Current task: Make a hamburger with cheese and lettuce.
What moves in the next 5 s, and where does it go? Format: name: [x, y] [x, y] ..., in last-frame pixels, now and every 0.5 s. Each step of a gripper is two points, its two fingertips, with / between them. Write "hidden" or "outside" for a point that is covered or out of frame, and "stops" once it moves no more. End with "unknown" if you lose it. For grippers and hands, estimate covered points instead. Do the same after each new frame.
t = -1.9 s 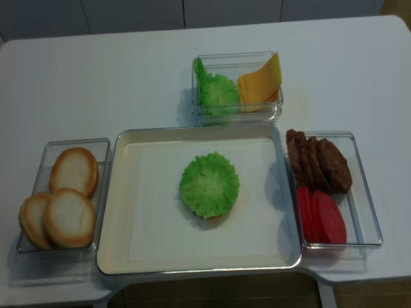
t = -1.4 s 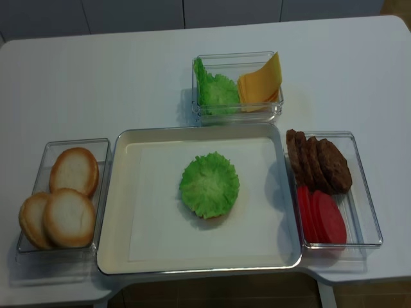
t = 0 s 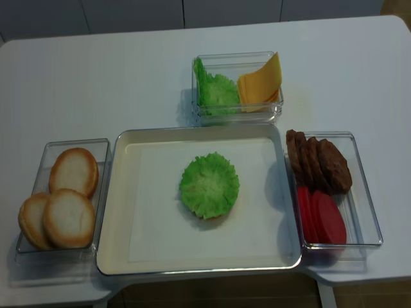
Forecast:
black robot gripper: outside outside [313, 191]/[335, 189] [299, 201]/[323, 198] [281, 215]/[307, 209] [283, 213]/[307, 208] [285, 212]/[306, 207] [290, 212]/[302, 208] [293, 210]/[301, 207] [296, 206]/[304, 203] [298, 200]/[306, 197]

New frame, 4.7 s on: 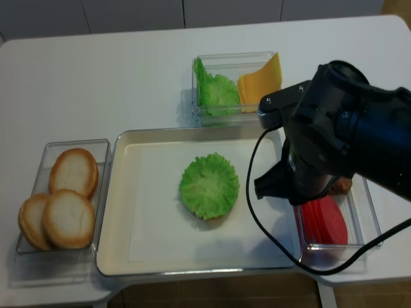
red tomato slice: [306, 214] [304, 206] [303, 189] [291, 166] [258, 163] [236, 157] [229, 162] [225, 169] [222, 171] [216, 177] [209, 186]
black robot gripper: [297, 205]/[304, 202] [299, 197]/[307, 195] [299, 175]/[306, 174] [289, 153]/[296, 151] [252, 153]/[259, 151] [228, 150]/[236, 148] [221, 156]/[229, 153] [216, 164]/[223, 161] [208, 168]/[224, 162] [200, 174]/[227, 164] [194, 180]/[231, 167]

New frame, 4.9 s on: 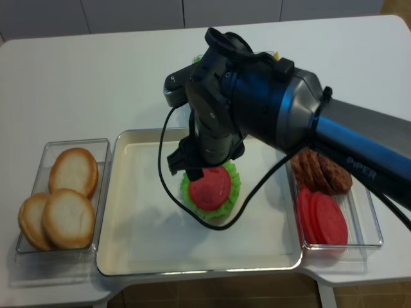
black robot gripper: [194, 180]/[231, 167] [258, 135]/[291, 128] [333, 104]/[366, 104] [373, 110]/[409, 114] outside outside outside outside outside outside outside

